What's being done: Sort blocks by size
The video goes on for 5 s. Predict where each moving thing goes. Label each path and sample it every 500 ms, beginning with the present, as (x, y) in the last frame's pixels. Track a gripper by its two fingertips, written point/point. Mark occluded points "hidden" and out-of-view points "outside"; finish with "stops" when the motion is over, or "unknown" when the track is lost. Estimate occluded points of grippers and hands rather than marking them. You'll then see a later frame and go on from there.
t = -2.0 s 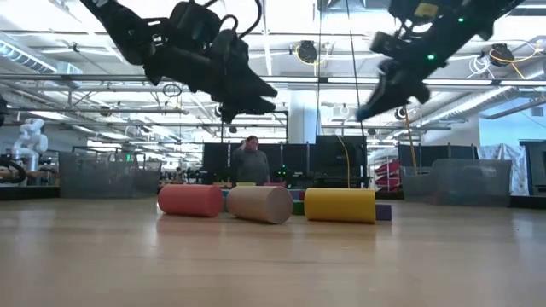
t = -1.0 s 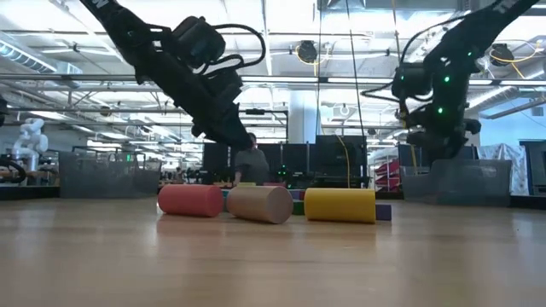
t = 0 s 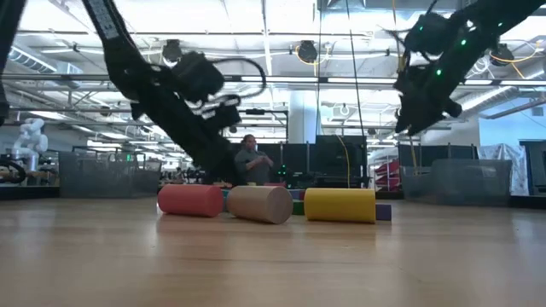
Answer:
small green cylinder: hidden hidden hidden (288, 163) (300, 142) (311, 123) (316, 118) (322, 119) (352, 118) (398, 131) (431, 151)
robot's left gripper: (241, 185)/(246, 189) (245, 200)/(253, 207) (248, 203)/(252, 205) (281, 180)/(285, 177) (309, 144)/(310, 134) (321, 125)/(320, 112) (322, 120)/(322, 107) (318, 125)/(318, 109) (302, 140)/(302, 124) (293, 159)/(293, 144) (288, 167)/(290, 152)
robot's right gripper: (396, 133)/(407, 135) (391, 122)/(401, 125) (381, 112)/(388, 116) (358, 111)/(352, 113) (329, 126)/(317, 116) (311, 128)/(301, 115) (309, 123)/(303, 117) (312, 131)/(308, 126) (349, 125)/(346, 121) (387, 127)/(388, 125) (434, 161)/(437, 158)

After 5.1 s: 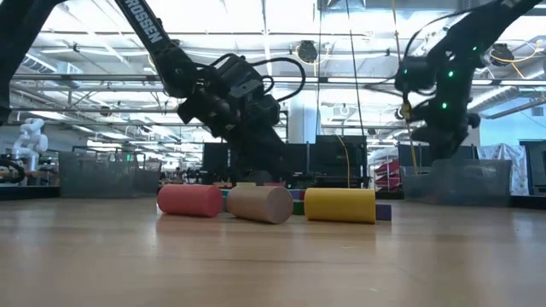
pink cylinder: (189, 200) (189, 200) (189, 200) (189, 200) (189, 200) (189, 200) (175, 201) (158, 202) (140, 203) (110, 206) (82, 207)
small dark block: hidden hidden hidden hidden hidden hidden hidden hidden hidden (325, 181) (359, 144)
mint green block: (218, 200) (218, 200) (218, 200) (218, 200) (218, 200) (218, 200) (208, 201) (202, 201) (200, 201) stops
robot's left gripper: (285, 171)/(287, 156) (282, 174)/(283, 159) (271, 162)/(272, 151) (289, 146)/(286, 140) (302, 155)/(301, 154) (295, 188)/(296, 191) (300, 194)/(301, 197) (302, 192)/(303, 194) (299, 192)/(302, 195) (290, 162)/(293, 164) (269, 170)/(273, 173)
robot's right gripper: (440, 169)/(443, 167) (436, 187)/(442, 182) (424, 160)/(431, 156) (388, 122)/(391, 125) (379, 141)/(377, 144) (346, 172)/(341, 171) (340, 204)/(330, 198) (311, 214)/(311, 209) (315, 210)/(315, 207) (324, 183)/(324, 181) (359, 145)/(360, 143)

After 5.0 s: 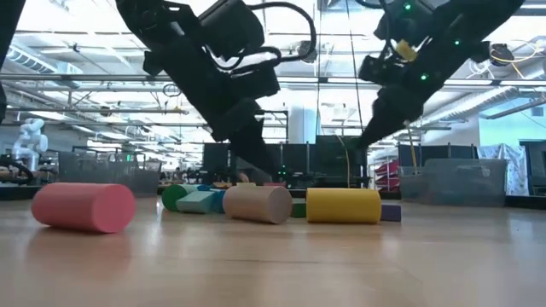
small dark block: (356, 144) (398, 148) (421, 156) (433, 165) hidden hidden hidden hidden hidden hidden hidden
small red cylinder: hidden hidden hidden hidden hidden hidden hidden hidden hidden (167, 197) (185, 177)
robot's left gripper: (270, 169)/(274, 172) (265, 171)/(269, 175) (265, 172)/(269, 175) (259, 176)/(263, 179) (226, 169)/(227, 173) (181, 184)/(171, 190) (182, 188)/(172, 192) (179, 188)/(175, 191) (184, 198)/(181, 201) (178, 202)/(176, 204) (184, 192)/(184, 194)
robot's right gripper: (357, 146)/(357, 145) (402, 150)/(406, 147) (422, 157)/(428, 154) (433, 175)/(439, 172) (426, 179)/(433, 173) (402, 159)/(410, 159) (399, 151)/(406, 151) stops

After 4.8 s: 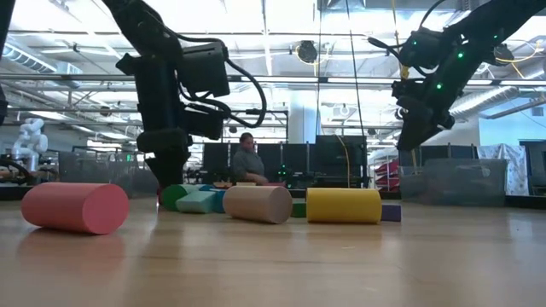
plain wooden cylinder: (258, 205) (258, 205) (258, 205) (258, 205) (258, 205) (258, 205) (258, 205) (258, 205) (258, 205) (258, 205) (234, 206)
small red cylinder: (167, 197) (212, 147) (272, 81) (280, 56) (286, 36) (286, 37) (292, 39) (298, 40) (298, 41) (279, 121) (286, 195)
robot's left gripper: (175, 203)/(174, 204) (225, 145)/(228, 144) (284, 79)/(288, 72) (296, 38)/(299, 28) (296, 36)/(299, 26) (296, 35)/(299, 25) (305, 43)/(307, 33) (309, 37)/(311, 26) (306, 39)/(309, 27) (289, 37)/(293, 10) (262, 70)/(263, 50)
robot's right gripper: (399, 150)/(406, 151) (381, 139)/(385, 140) (343, 76)/(340, 78) (319, 47)/(319, 44) (297, 48)/(300, 43) (291, 43)/(297, 34) (291, 43)/(296, 35) (291, 48)/(294, 42) (292, 52)/(294, 47) (302, 59)/(303, 55) (338, 105)/(336, 104)

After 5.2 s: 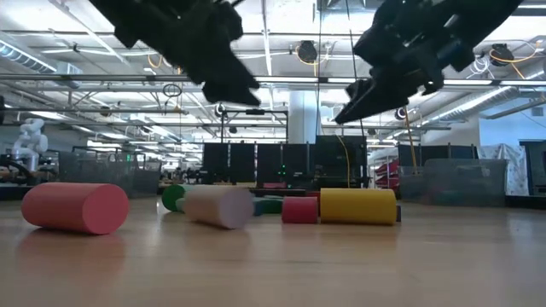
pink cylinder: (75, 208) (71, 208) (56, 209) (38, 210) (24, 212) (10, 214) hidden hidden hidden hidden (0, 212)
plain wooden cylinder: (218, 206) (172, 209) (142, 210) (133, 210) stops
yellow cylinder: (358, 206) (358, 206) (358, 206) (364, 206) (378, 204) (384, 203) (384, 203) (390, 203) (401, 203) (404, 203) (407, 203)
small red cylinder: (300, 210) (300, 210) (300, 210) (303, 210) (310, 210) (316, 210) (319, 210) (325, 201) (345, 182) (383, 162) (421, 142)
purple block: (382, 212) (382, 212) (382, 212) (376, 211) (361, 208) (355, 207) stops
robot's left gripper: (258, 106)/(256, 90) (217, 152)/(220, 144) (168, 152)/(164, 141) (115, 144)/(82, 120) (82, 144)/(32, 112) (65, 189)/(7, 175) (70, 218)/(18, 220) (113, 211)/(84, 216) (131, 206)/(112, 213) (136, 203)/(119, 212) (157, 199)/(143, 209)
robot's right gripper: (343, 117)/(335, 120) (322, 151)/(299, 151) (312, 183)/(275, 177) (322, 233)/(279, 223) (334, 214)/(294, 207) (327, 211)/(298, 207) (333, 212)/(302, 208) (339, 226)/(315, 223) (355, 166)/(336, 167) (395, 125)/(381, 129) (421, 146)/(414, 148)

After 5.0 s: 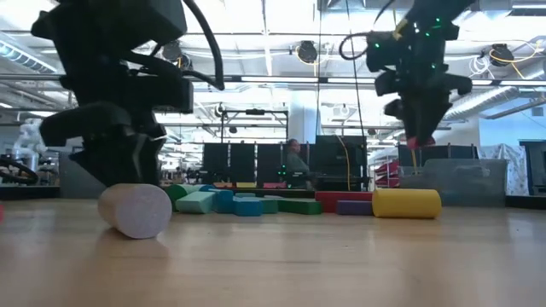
small red cylinder: (421, 142) (428, 151) (427, 178) (427, 184) stops
robot's left gripper: (157, 199)/(143, 209) (161, 199)/(148, 209) (162, 198)/(149, 208) (160, 198)/(148, 209) (160, 198)/(148, 209) (179, 151)/(177, 154) (230, 117)/(233, 116) (238, 111)/(244, 108) (247, 106)/(257, 99) (248, 106)/(260, 99) (248, 116)/(260, 110)
robot's right gripper: (421, 146)/(414, 148) (424, 153)/(423, 154) (423, 171)/(426, 172) (425, 182)/(429, 182) (425, 181)/(432, 180) (411, 133)/(417, 134) (369, 92)/(371, 100) (349, 114)/(346, 121) (348, 163)/(341, 163) (324, 160)/(321, 160) (339, 177)/(335, 176)

